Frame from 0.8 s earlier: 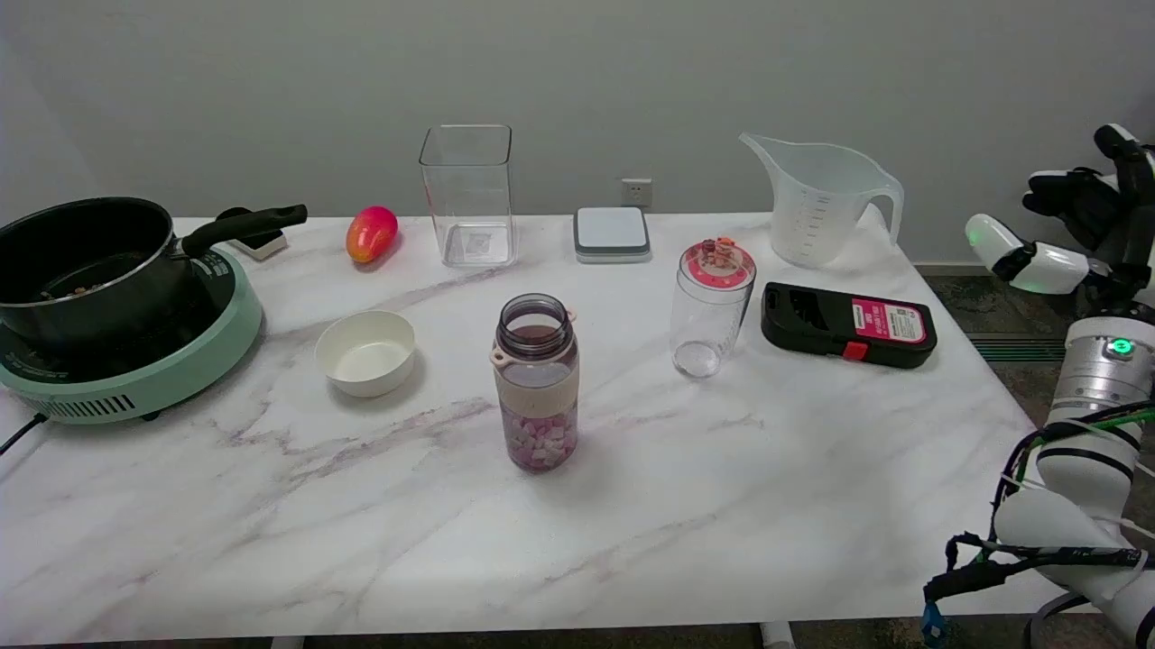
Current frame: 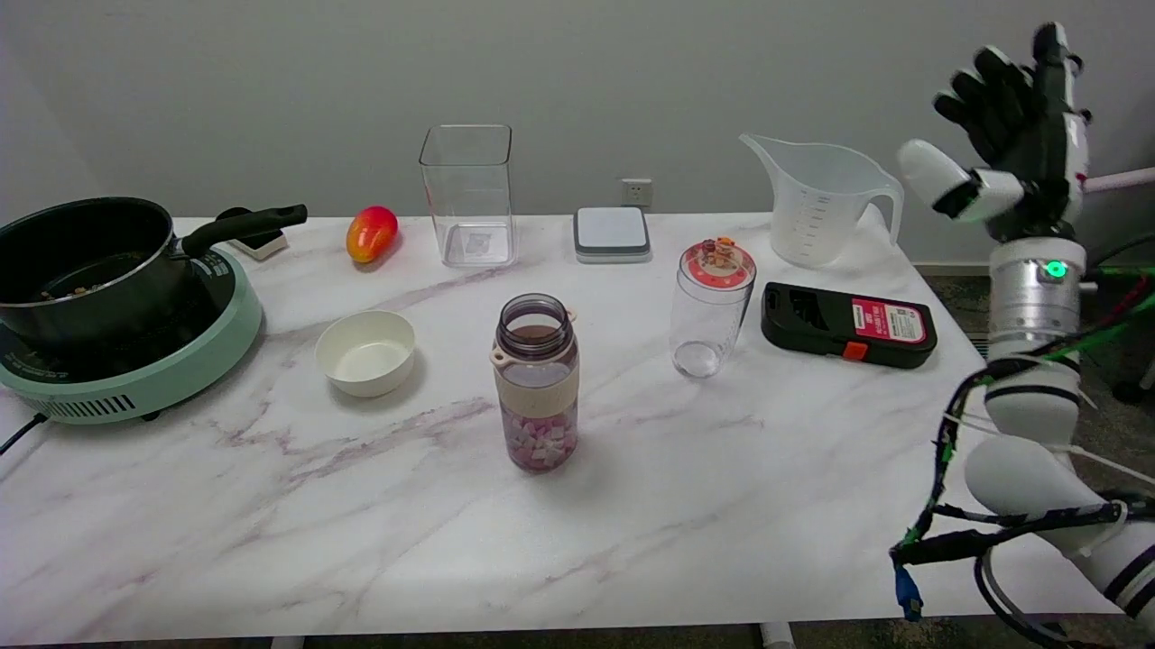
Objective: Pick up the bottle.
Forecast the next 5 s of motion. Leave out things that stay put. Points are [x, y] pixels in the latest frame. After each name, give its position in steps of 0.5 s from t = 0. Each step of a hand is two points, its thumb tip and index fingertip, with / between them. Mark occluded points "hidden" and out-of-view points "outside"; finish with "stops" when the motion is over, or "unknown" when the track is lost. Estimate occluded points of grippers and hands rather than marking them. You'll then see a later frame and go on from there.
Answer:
pink translucent bottle with beige band: [538, 384] [538, 384] [538, 384] [538, 384] [538, 384] [538, 384] [538, 384] [533, 385] [532, 393] [549, 366] [565, 334]
five-fingered robot hand: [908, 153]/[1049, 31] [776, 185]/[879, 47] [645, 217]/[709, 63] [595, 288]/[640, 116] [565, 368]/[595, 177] [546, 401]/[571, 209] [528, 422]/[553, 234] [509, 428]/[533, 253] [489, 422]/[512, 295] [498, 385]/[522, 287] [514, 350]/[541, 254]

